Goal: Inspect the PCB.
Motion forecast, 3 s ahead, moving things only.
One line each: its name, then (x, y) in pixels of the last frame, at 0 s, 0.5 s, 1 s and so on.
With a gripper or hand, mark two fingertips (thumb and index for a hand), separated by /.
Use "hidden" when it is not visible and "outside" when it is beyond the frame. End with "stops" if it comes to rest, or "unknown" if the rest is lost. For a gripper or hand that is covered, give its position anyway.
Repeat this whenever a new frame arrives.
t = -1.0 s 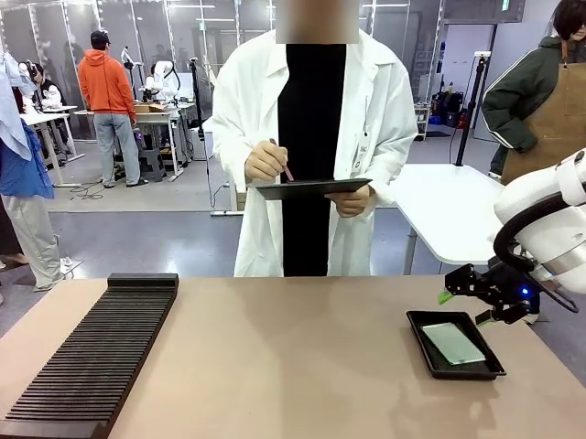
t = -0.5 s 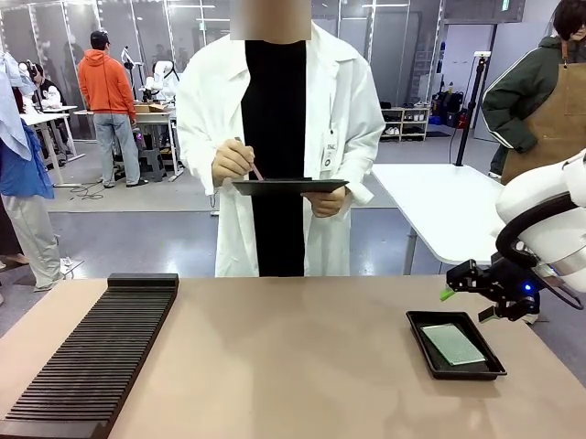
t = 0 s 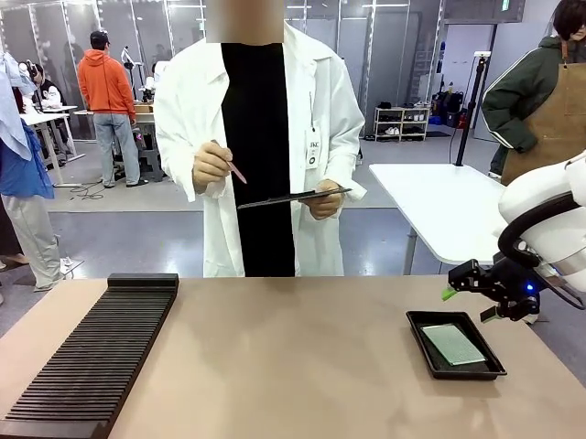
black clipboard: (294, 198) (285, 201) (288, 199) (293, 199) (304, 196) (314, 198) (315, 201)
pink pen: (229, 162) (231, 160) (261, 177) (289, 193) (304, 190) (312, 192) (311, 194)
hand on the left: (229, 152)/(231, 161) (227, 154)/(233, 161) (257, 174)/(266, 178) (285, 192)/(295, 193) (268, 190)/(268, 202) (268, 188)/(266, 206) (273, 189)/(274, 207)
hand on the right: (317, 189)/(300, 201) (309, 192)/(296, 203) (319, 190)/(303, 203) (330, 190)/(311, 204) (336, 191)/(319, 202) (340, 194)/(325, 205) (339, 196)/(326, 207)
robot's right gripper: (479, 319)/(444, 297) (479, 319)/(444, 297) (490, 315)/(458, 285) (569, 312)/(548, 265) outside outside outside

